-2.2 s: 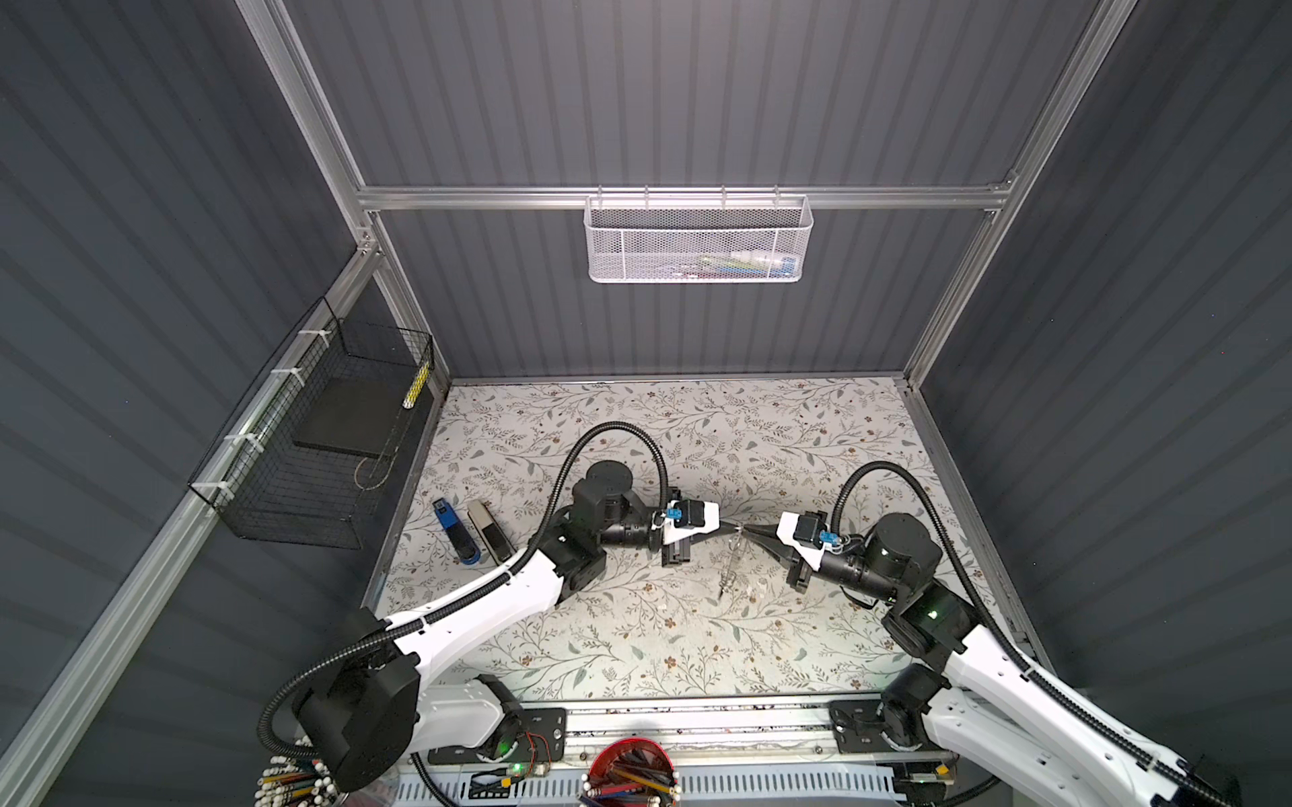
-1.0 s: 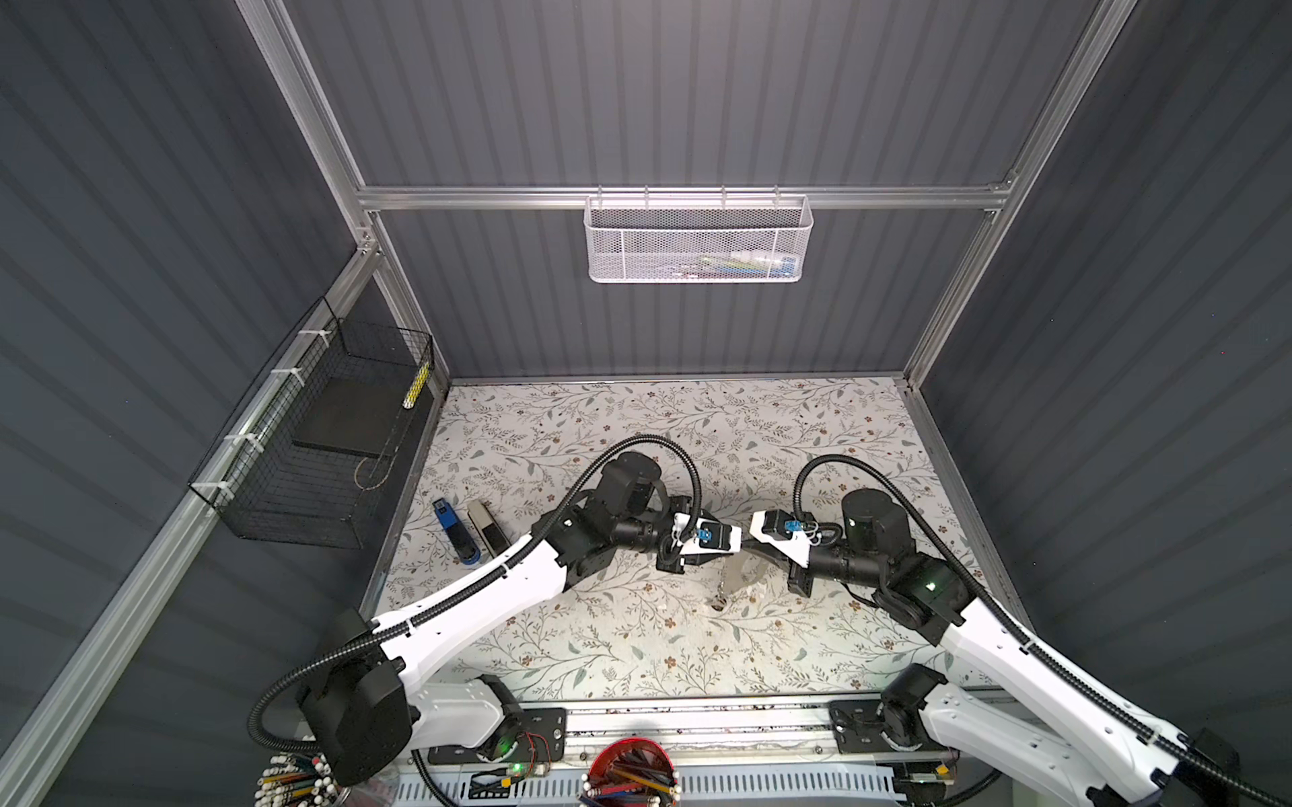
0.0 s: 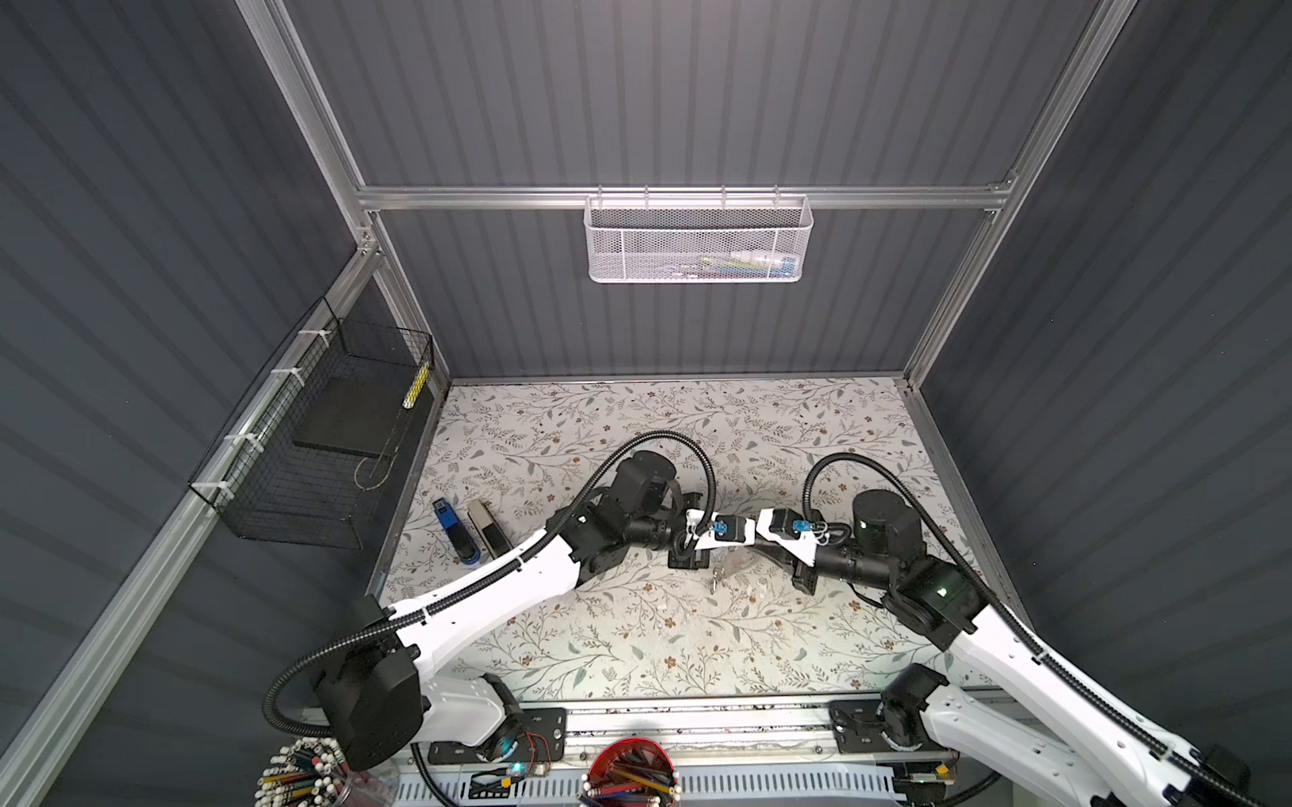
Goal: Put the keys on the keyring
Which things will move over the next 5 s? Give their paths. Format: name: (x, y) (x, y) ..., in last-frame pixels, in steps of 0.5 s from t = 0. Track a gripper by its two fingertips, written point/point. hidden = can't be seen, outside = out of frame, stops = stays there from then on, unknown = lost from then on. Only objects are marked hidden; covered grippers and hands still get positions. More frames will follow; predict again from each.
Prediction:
robot's left gripper: (742, 539)/(742, 539) (737, 527)/(737, 528) (741, 527)/(741, 528) (743, 529)/(743, 529) (744, 531)/(744, 532) (743, 536)/(743, 537) (744, 536)/(744, 536) (741, 532)/(741, 533) (736, 539)/(736, 539) (730, 539)/(730, 539) (729, 512)/(730, 512)
robot's right gripper: (746, 544)/(749, 533) (761, 550)/(768, 532) (750, 550)/(754, 534) (747, 544)/(751, 531) (750, 544)/(754, 530) (760, 549)/(771, 526) (757, 554)/(764, 535) (756, 552)/(756, 549) (754, 561)/(754, 560) (753, 557)/(754, 534) (760, 541)/(777, 519)

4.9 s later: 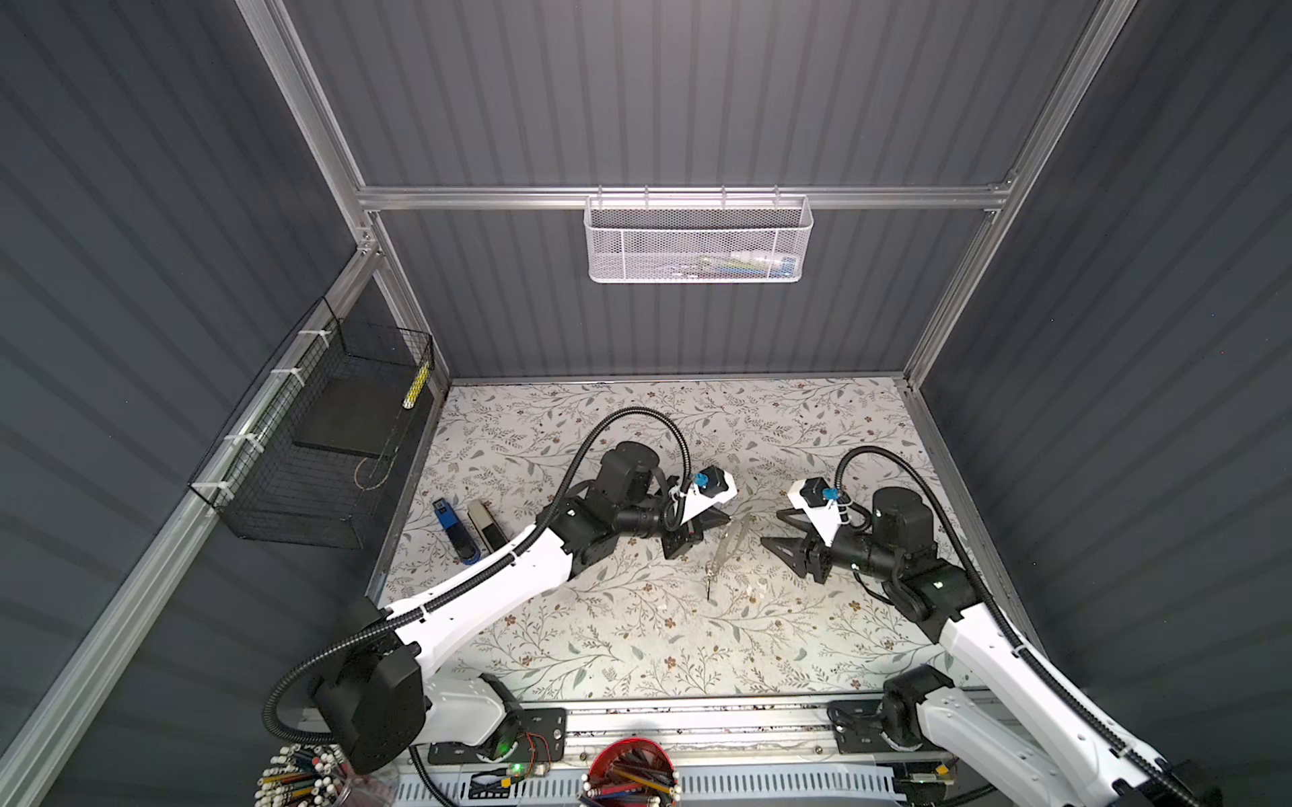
flat metal keyring holder: (725, 551) (730, 539) (736, 528) (742, 518) (748, 520) (754, 523) (757, 528) stops
robot's left gripper: (728, 520)/(728, 520) (733, 498)/(733, 498) (734, 492)/(735, 492) (736, 487)/(736, 487) (740, 483)/(740, 483) (744, 490)/(744, 490) (743, 501)/(743, 501) (752, 509)/(753, 509) (749, 517)/(750, 517) (751, 511)/(752, 512) (745, 505)/(745, 506)
robot's right gripper: (762, 540)/(777, 516) (740, 541)/(762, 519) (727, 522)/(754, 504) (744, 499)/(758, 493) (751, 497)/(752, 497) (754, 504)/(754, 504) (755, 516)/(755, 515) stops

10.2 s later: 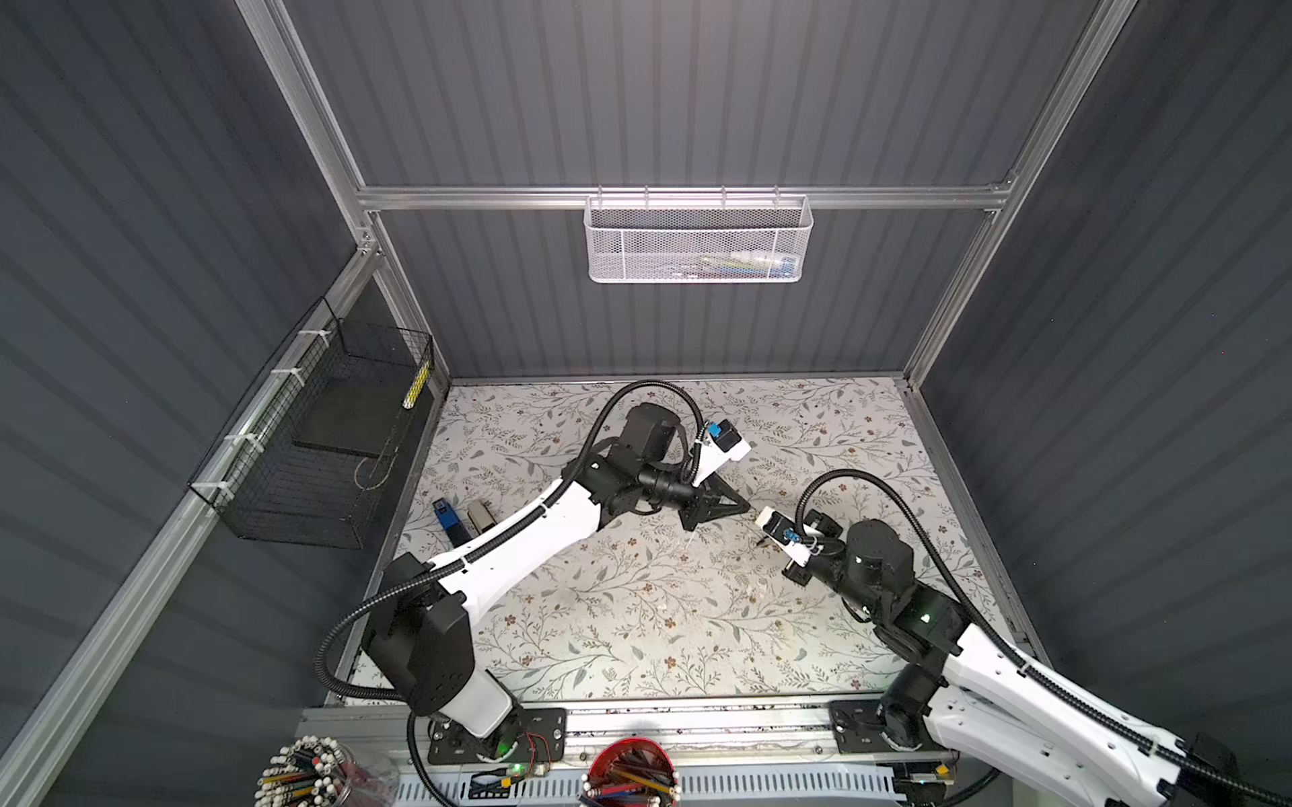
flat metal keyring holder: (765, 531) (758, 531) (751, 531) (741, 531) (739, 533) (733, 523) (727, 523) (722, 534) (730, 540) stops
robot's left gripper: (749, 509)/(749, 509) (750, 512)/(750, 512) (752, 514)/(752, 514) (743, 500)/(743, 500) (735, 499)/(735, 499) (734, 495)/(734, 495) (730, 483)/(731, 483) (728, 497)/(728, 498) (736, 503)/(736, 504) stops
robot's right gripper: (765, 516)/(765, 516) (765, 518)/(765, 518) (754, 526)/(760, 513) (762, 523)/(779, 494) (756, 537)/(767, 521) (739, 532)/(750, 519) (745, 529)/(755, 515) (753, 510)/(757, 501) (744, 510)/(745, 504) stops

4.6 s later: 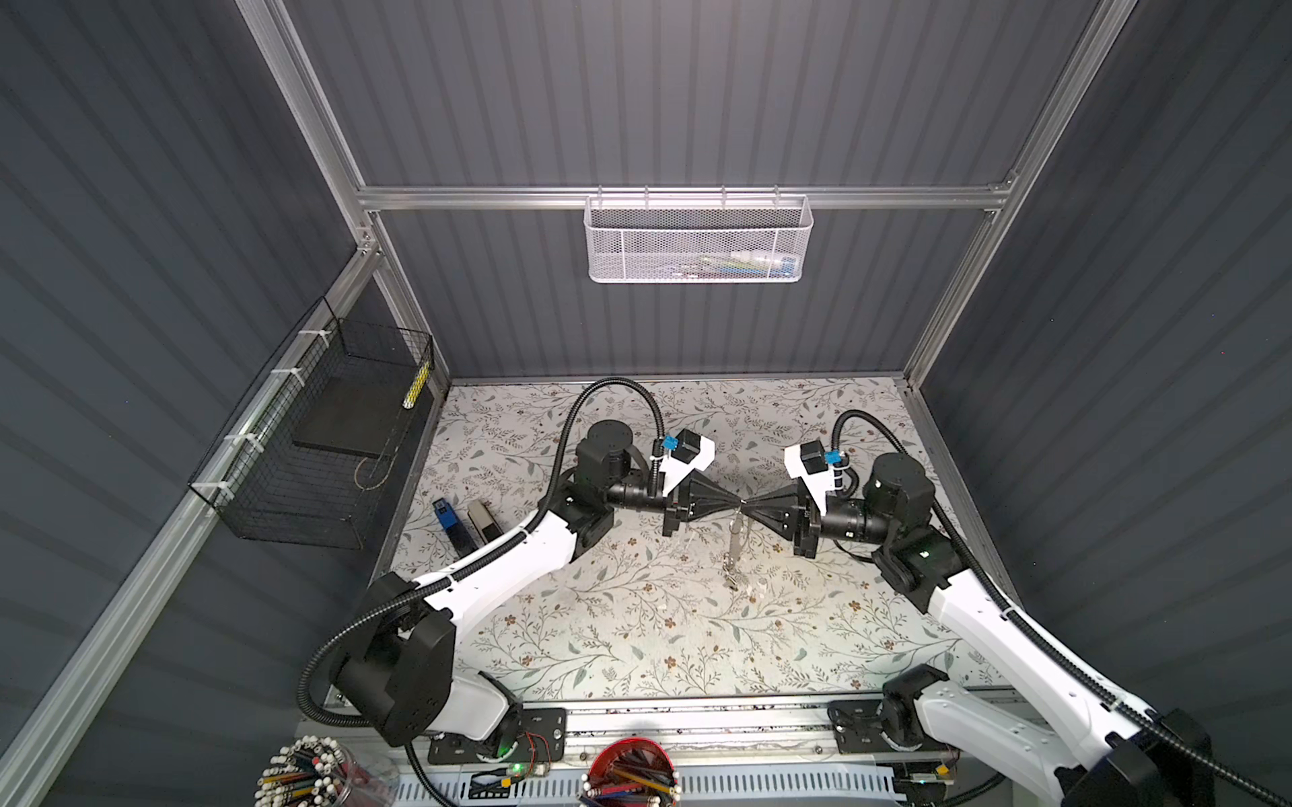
flat metal keyring holder: (737, 541) (731, 541) (738, 546) (744, 552) (751, 562) (755, 571) (758, 572) (757, 569) (745, 553) stops
robot's left gripper: (741, 504)/(741, 504) (742, 502)/(742, 502) (726, 478)/(734, 506) (683, 477)/(704, 499) (696, 497)/(710, 517) (704, 503)/(712, 526) (742, 513)/(744, 527) (750, 513)/(751, 524) (759, 521)/(759, 525) (760, 523)/(761, 538) (754, 503)/(756, 519)
robot's right gripper: (741, 508)/(741, 507) (741, 509)/(741, 508) (747, 516)/(747, 516) (759, 519)/(759, 519) (767, 539)/(767, 539) (767, 539)/(767, 539) (767, 526)/(767, 526) stops

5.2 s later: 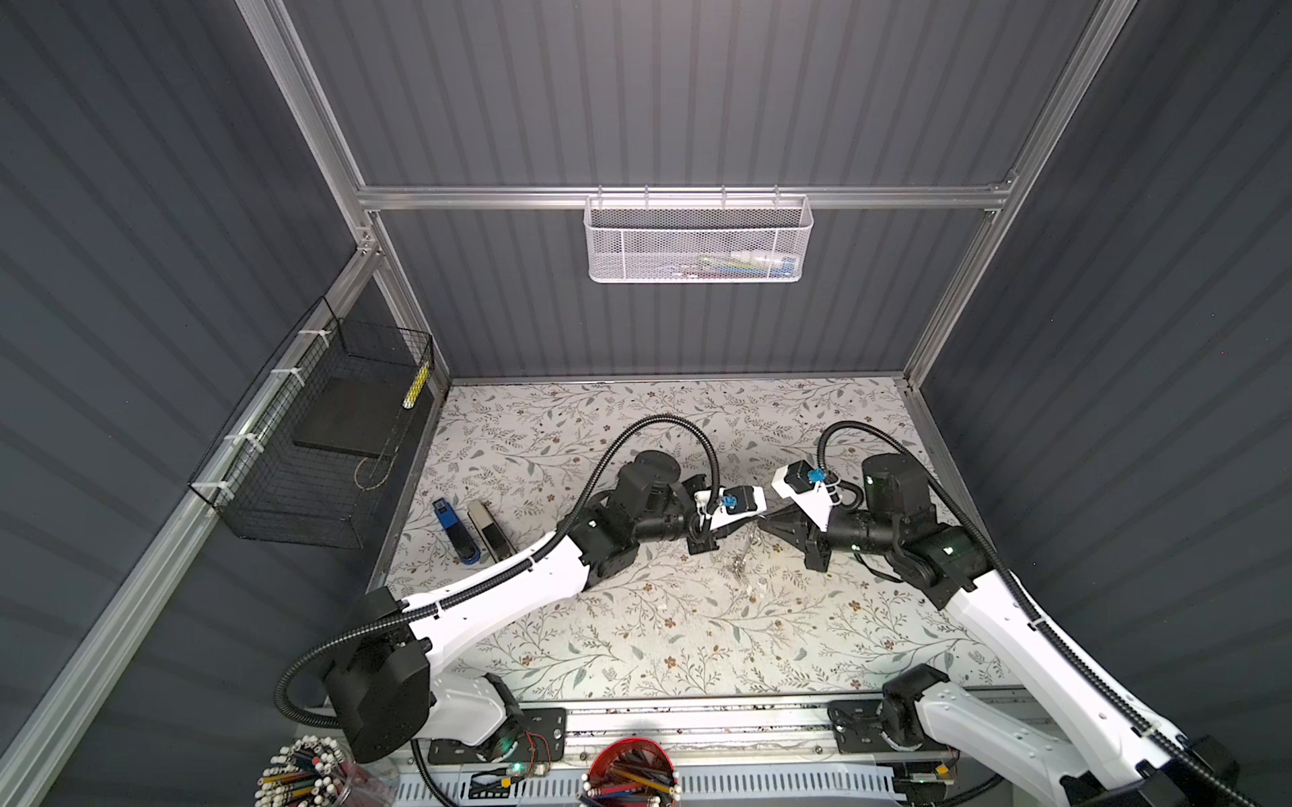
flat metal keyring holder: (745, 545) (747, 541) (751, 538) (752, 546) (753, 560) stops
robot's left gripper: (754, 503)/(757, 518) (760, 512)/(761, 513) (753, 506)/(758, 528) (722, 485)/(733, 510) (697, 476)/(711, 494) (691, 493)/(704, 506) (681, 508)/(691, 517) (678, 498)/(683, 506) (685, 500)/(690, 511) (687, 510)/(691, 520) (686, 528)/(691, 536)

